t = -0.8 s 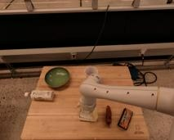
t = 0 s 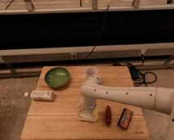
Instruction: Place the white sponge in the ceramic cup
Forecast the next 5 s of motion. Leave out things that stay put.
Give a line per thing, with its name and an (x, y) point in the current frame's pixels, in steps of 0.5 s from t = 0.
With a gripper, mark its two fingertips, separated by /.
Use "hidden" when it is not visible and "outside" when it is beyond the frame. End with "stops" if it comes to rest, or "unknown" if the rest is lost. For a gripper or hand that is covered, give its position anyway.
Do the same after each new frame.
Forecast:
white sponge: (88, 115) (88, 115) (88, 114) (87, 114) (87, 114) (87, 114) (87, 114) (86, 114) (86, 114) (86, 104) (87, 92)
robot's right gripper: (95, 121)/(78, 111) (95, 121)/(78, 111) (95, 122)/(78, 112) (92, 121)/(81, 115) (88, 118)/(86, 117) (87, 119)/(86, 118) (88, 117)/(87, 116) (88, 117)/(87, 116) (89, 113)/(88, 112) (90, 101)/(89, 101) (91, 88)/(90, 88)

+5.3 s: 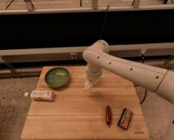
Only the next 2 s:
white sponge: (88, 84) (90, 78) (91, 72) stops
robot's right gripper: (93, 82)/(92, 81) (94, 76)/(93, 76) (96, 71)/(95, 70) (98, 70)/(93, 67) (102, 73)/(88, 64)

